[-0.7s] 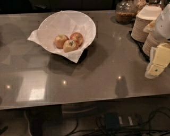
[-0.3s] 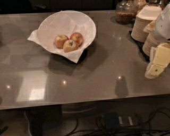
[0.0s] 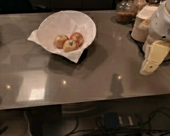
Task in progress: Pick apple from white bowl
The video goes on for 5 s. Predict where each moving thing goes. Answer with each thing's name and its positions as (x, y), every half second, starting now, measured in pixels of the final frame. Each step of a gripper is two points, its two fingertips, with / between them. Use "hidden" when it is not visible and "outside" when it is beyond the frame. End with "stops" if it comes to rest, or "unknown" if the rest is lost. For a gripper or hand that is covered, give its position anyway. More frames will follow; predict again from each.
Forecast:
robot gripper: (139, 27)/(143, 73) (123, 16)/(127, 60) (111, 11)/(116, 53) (100, 8)/(107, 48) (90, 6)/(98, 43) (85, 3)/(96, 40) (79, 3)/(92, 36) (75, 7)/(88, 34) (74, 12)/(85, 35) (73, 16)/(84, 37) (73, 22)/(82, 38)

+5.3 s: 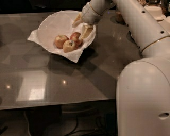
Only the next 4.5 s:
red apple: (76, 39) (76, 39) (76, 39) (76, 39) (76, 39) (76, 39) (76, 39) (77, 38) (78, 36) (78, 33)
robot gripper: (73, 26)/(80, 39) (72, 29)/(79, 42) (71, 30)/(79, 43) (70, 31)/(79, 45) (70, 32)/(79, 46) (70, 32)/(79, 46) (70, 33)/(79, 46) (71, 33)/(80, 46) (72, 32)/(81, 45) (72, 28)/(82, 40)

